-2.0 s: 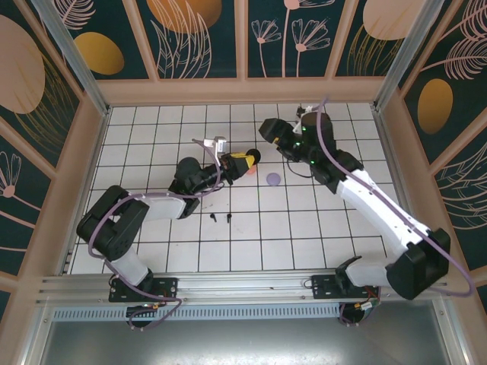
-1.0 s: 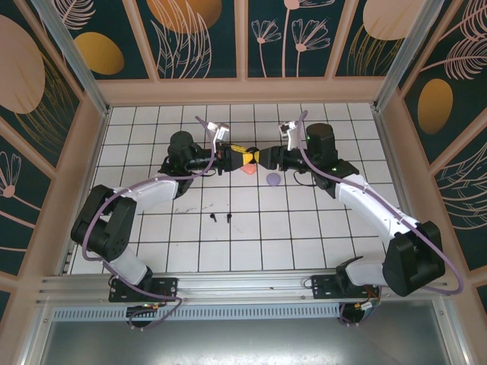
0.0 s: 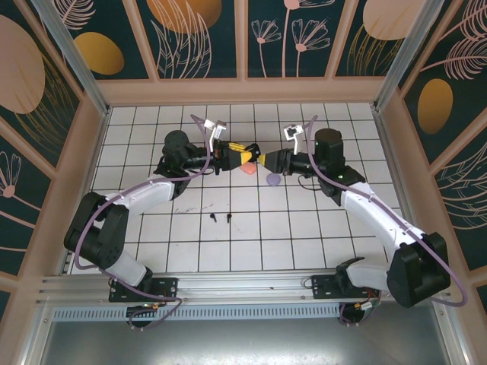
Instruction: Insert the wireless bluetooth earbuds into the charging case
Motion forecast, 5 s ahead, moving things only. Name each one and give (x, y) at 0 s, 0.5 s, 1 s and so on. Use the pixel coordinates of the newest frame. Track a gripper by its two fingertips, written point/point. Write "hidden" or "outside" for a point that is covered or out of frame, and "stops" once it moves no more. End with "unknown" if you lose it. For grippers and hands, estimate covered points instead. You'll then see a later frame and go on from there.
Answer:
black round charging case: (253, 153) (252, 152) (253, 151) (256, 148) (257, 148) (246, 160) (244, 163) (243, 163) (240, 160) (224, 145) (207, 132)
robot's left gripper: (250, 152)/(250, 154) (250, 152)/(250, 154) (250, 152)/(250, 154) (248, 149)/(251, 156) (242, 139)/(247, 151) (240, 163)/(243, 171) (241, 165)/(243, 173) (241, 165)/(242, 171) (241, 165)/(241, 168) (235, 159)/(236, 161) (198, 130)/(201, 132)
robot's right gripper: (260, 158)/(265, 156) (258, 154)/(262, 153) (255, 152)/(258, 152) (257, 148)/(257, 148) (266, 148)/(266, 148) (254, 157)/(255, 157) (251, 162)/(251, 162) (249, 162)/(250, 161) (249, 161)/(249, 161) (251, 157)/(262, 150) (236, 196)/(247, 192)

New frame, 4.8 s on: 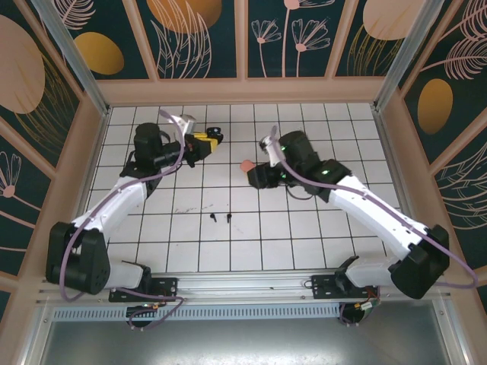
black round charging case: (214, 136) (197, 126) (180, 117) (170, 111) (171, 111) (178, 117) (195, 137) (212, 140) (229, 143) (236, 145) (237, 147)
robot's left gripper: (213, 139)/(215, 141) (181, 118)/(185, 119) (172, 115)/(176, 115) (170, 115)/(175, 115) (170, 115)/(175, 115) (179, 120)/(183, 121) (197, 144)/(200, 147) (225, 151)/(228, 155) (234, 147)/(237, 152) stops
robot's right gripper: (249, 176)/(260, 171) (215, 210)/(225, 206) (210, 213)/(220, 209) (208, 216)/(216, 213) (211, 215)/(214, 214) (217, 197)/(219, 197) (245, 128)/(247, 127) (237, 123)/(238, 123) (235, 135)/(236, 134) (234, 137)/(235, 136) (235, 140)/(236, 140)

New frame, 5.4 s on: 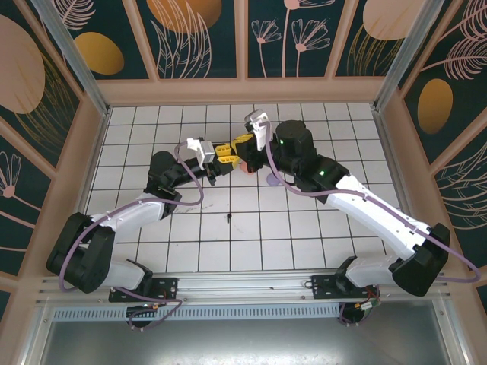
black round charging case: (238, 148) (235, 144) (232, 141) (217, 133) (200, 125) (195, 125) (193, 126) (194, 127) (196, 128) (206, 134) (224, 137)
black earbud: hidden hidden hidden (215, 135) (199, 126) (194, 127) (191, 128) (192, 128) (194, 130) (204, 135) (222, 138)
robot's left gripper: (238, 151)/(239, 155) (238, 149)/(239, 153) (232, 144)/(235, 148) (217, 137)/(220, 141) (200, 129)/(204, 132) (195, 129)/(200, 132) (193, 130)/(197, 133) (194, 131)/(198, 134) (195, 132)/(199, 135) (205, 139)/(208, 143) (224, 142)/(226, 146)
robot's right gripper: (235, 143)/(236, 142) (233, 148)/(237, 144) (236, 128)/(254, 120) (250, 168)/(266, 170) (233, 210)/(246, 211) (223, 215)/(234, 215) (224, 216)/(233, 216) (228, 216)/(233, 216) (230, 215)/(232, 215) (242, 178)/(244, 178) (266, 129)/(269, 129)

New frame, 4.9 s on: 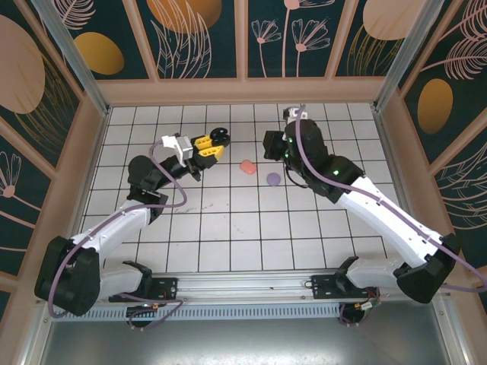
black round charging case: (220, 138) (241, 137) (242, 137) (243, 137) (243, 138) (243, 139) (243, 138) (244, 138) (245, 140) (246, 144) (246, 150)
black earbud: (218, 138) (239, 138) (240, 138) (241, 138) (241, 139) (241, 140) hidden (242, 138) (243, 141) (244, 143) hidden
robot's left gripper: (219, 141)/(221, 146) (240, 141)/(241, 145) (242, 140)/(243, 145) (243, 141)/(244, 146) (243, 142)/(245, 147) (243, 142)/(244, 147) (243, 141)/(244, 145) (243, 141)/(244, 145) (243, 144)/(245, 148) stops
robot's right gripper: (268, 135)/(270, 135) (252, 125)/(254, 124) (247, 130)/(248, 130) (245, 132)/(247, 132) (247, 132)/(248, 131) (246, 136)/(247, 136) (242, 137)/(254, 132) (253, 104)/(268, 102) (244, 119)/(245, 119) (245, 134)/(246, 134) (281, 135)/(288, 136)

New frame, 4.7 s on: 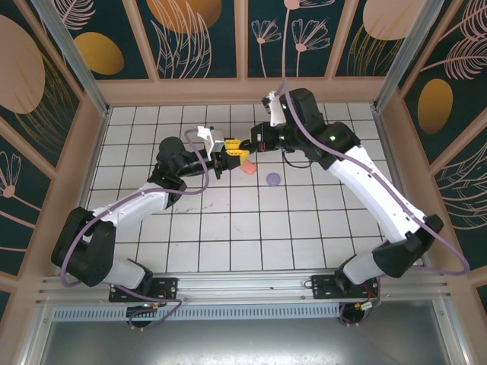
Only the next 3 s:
black round charging case: (247, 147) (246, 153) (236, 172) (223, 175) stops
robot's left gripper: (246, 147)/(247, 151) (243, 154)/(245, 156) (234, 174)/(237, 174) (217, 174)/(231, 172) (172, 144)/(198, 144) (134, 164)/(162, 161) (135, 169)/(163, 168)
robot's right gripper: (252, 135)/(253, 135) (282, 159)/(290, 161) (285, 169)/(295, 172) (284, 165)/(302, 171) (329, 143)/(356, 155) (333, 171)/(358, 178) (329, 165)/(355, 169)

